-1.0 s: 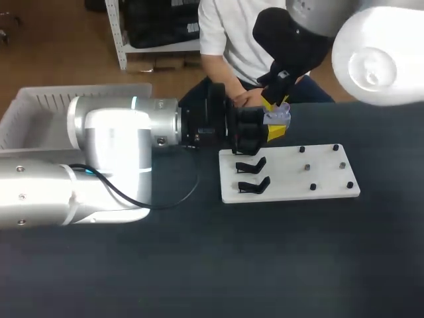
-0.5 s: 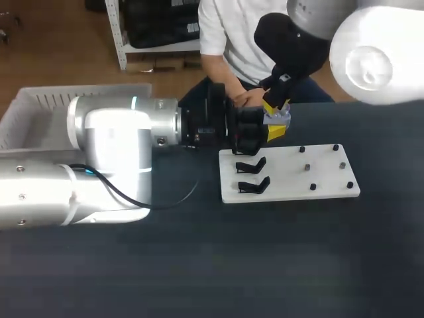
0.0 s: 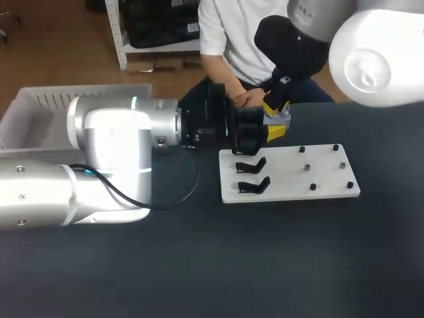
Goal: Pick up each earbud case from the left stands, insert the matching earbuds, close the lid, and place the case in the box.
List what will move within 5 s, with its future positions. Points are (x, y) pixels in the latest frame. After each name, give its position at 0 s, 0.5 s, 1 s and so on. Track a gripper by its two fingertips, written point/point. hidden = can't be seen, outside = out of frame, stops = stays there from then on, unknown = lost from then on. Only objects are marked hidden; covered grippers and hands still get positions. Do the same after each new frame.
lavender earbud case: (277, 116) (277, 116) (277, 117) (276, 117) (276, 117) (277, 117) (277, 116) (277, 115) (277, 116) (276, 117) (258, 107)
robot's left gripper: (282, 120)/(283, 128) (282, 120)/(284, 128) (282, 120)/(283, 128) (281, 121)/(283, 128) (281, 120)/(283, 128) (282, 120)/(284, 128) (282, 120)/(284, 128) (282, 120)/(284, 128) (282, 121)/(284, 128) (282, 120)/(283, 128) (269, 108)/(270, 116)
robot's right gripper: (272, 112)/(278, 109) (271, 113)/(276, 110) (271, 114)/(276, 111) (270, 116)/(276, 113) (268, 117)/(276, 111) (268, 117)/(277, 110) (266, 111)/(276, 103) (270, 95)/(283, 87) (270, 104)/(282, 97) (275, 104)/(292, 96) (311, 108)/(340, 101)

